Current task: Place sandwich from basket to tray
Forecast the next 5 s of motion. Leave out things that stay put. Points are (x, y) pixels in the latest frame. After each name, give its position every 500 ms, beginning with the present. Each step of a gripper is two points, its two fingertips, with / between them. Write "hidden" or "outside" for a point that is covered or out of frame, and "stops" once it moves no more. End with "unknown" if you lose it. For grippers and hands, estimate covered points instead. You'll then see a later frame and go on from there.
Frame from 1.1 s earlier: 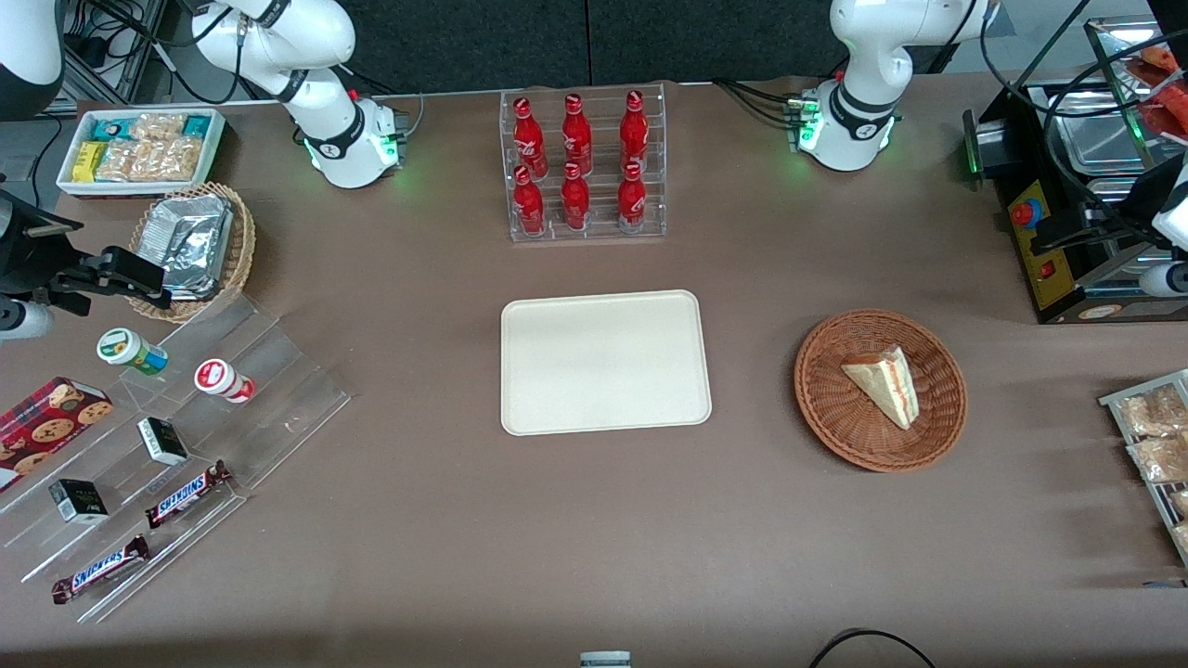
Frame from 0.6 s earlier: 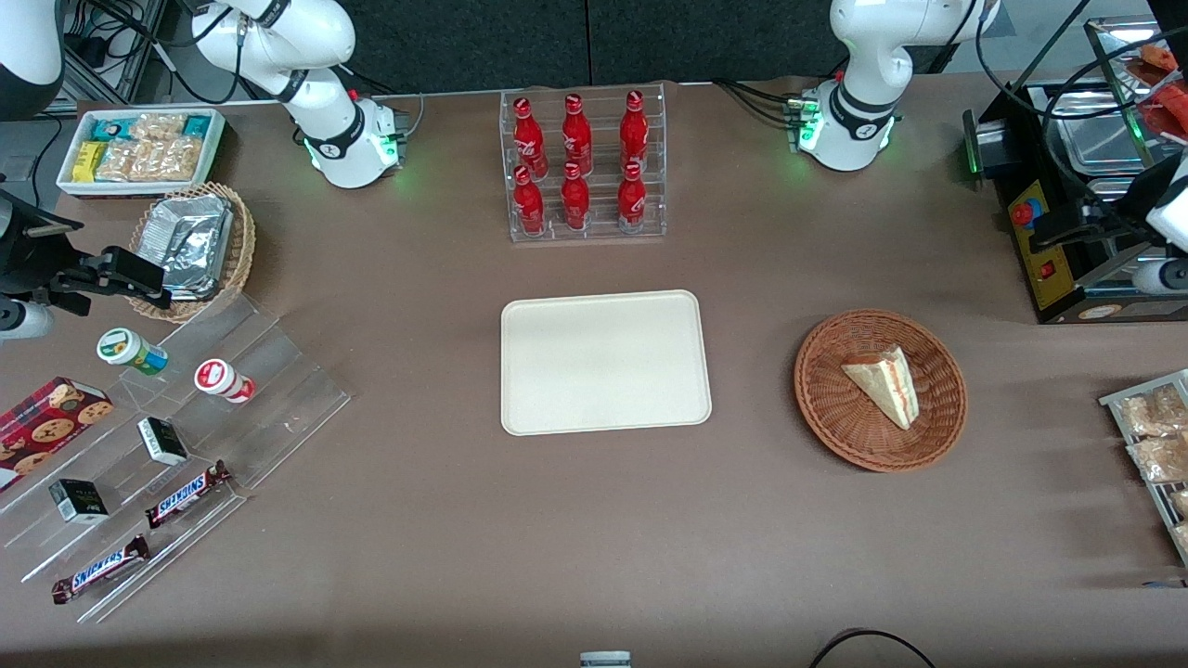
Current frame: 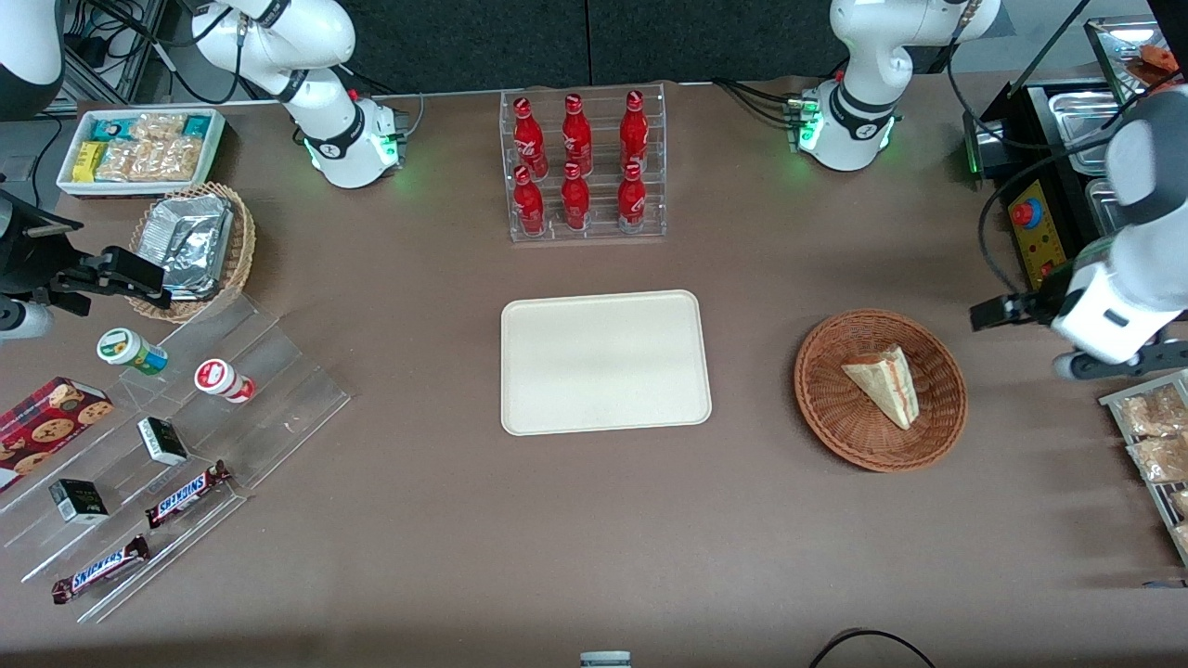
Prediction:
triangular sandwich: (885, 384) (885, 384) (885, 384) (885, 384) (869, 383) (840, 382) (811, 380) (698, 381) (636, 378) (613, 367) (601, 353)
gripper: (978, 323)/(1044, 312) (918, 359)/(969, 335) (877, 364)/(920, 338) (869, 374)/(910, 348) (876, 371)/(897, 357) (904, 361)/(914, 355) (806, 348)/(815, 345) (674, 342)/(683, 340) (626, 344)/(634, 342) (610, 338)/(617, 337) (599, 327)/(608, 326)

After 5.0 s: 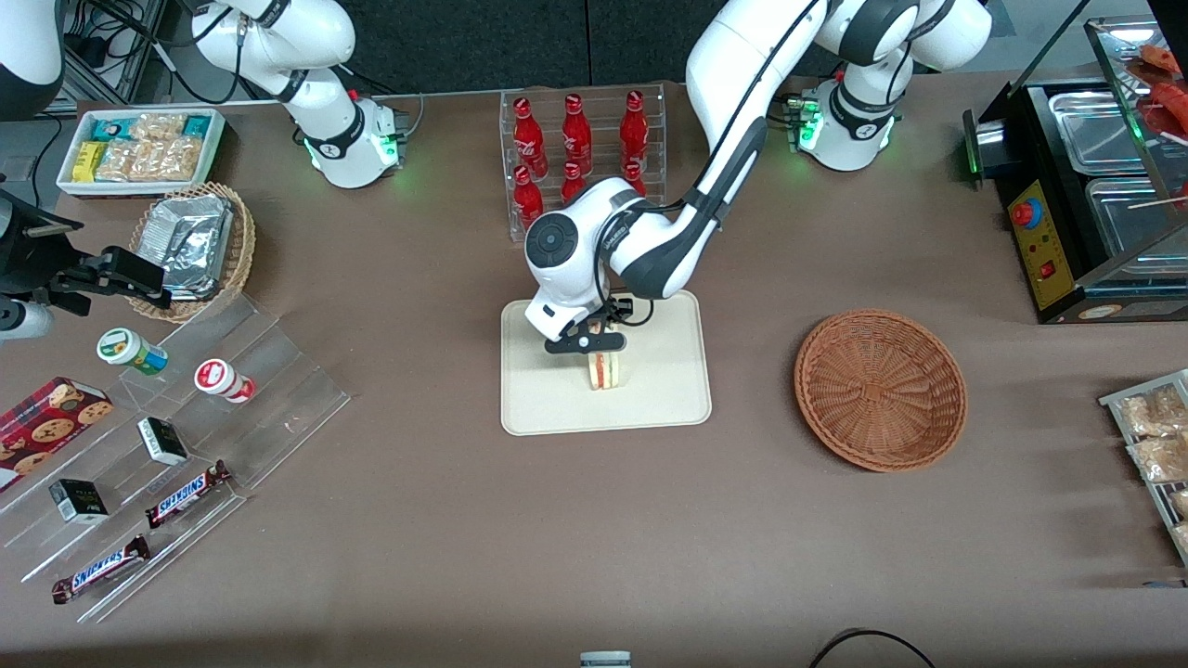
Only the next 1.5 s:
gripper: (599, 327)/(608, 326) (585, 333)/(627, 329) (651, 348)/(707, 332) (801, 318)/(870, 301)

